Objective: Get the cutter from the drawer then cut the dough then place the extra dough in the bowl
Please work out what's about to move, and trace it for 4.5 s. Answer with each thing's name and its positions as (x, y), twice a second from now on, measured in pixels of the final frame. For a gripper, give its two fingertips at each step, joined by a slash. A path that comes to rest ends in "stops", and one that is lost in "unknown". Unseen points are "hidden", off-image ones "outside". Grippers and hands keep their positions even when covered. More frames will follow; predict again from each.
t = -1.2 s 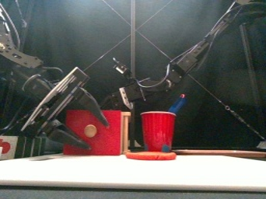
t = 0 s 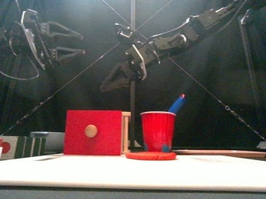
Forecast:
left gripper: (82, 37)/(85, 52) (83, 42)/(84, 56) (83, 47)/(83, 59) (83, 49)/(83, 61) (83, 50)/(82, 62) (82, 52)/(82, 64) (81, 53)/(81, 65) (81, 55)/(80, 67) (81, 56)/(80, 67) (80, 57)/(79, 69)
right gripper: (101, 89)/(103, 91) (98, 100)/(102, 101) (96, 110)/(101, 111) (96, 115)/(101, 115) (96, 114)/(102, 115) (96, 114)/(102, 115) (99, 118)/(104, 118) (100, 119)/(104, 120) (102, 109)/(105, 110) (111, 70)/(114, 72)

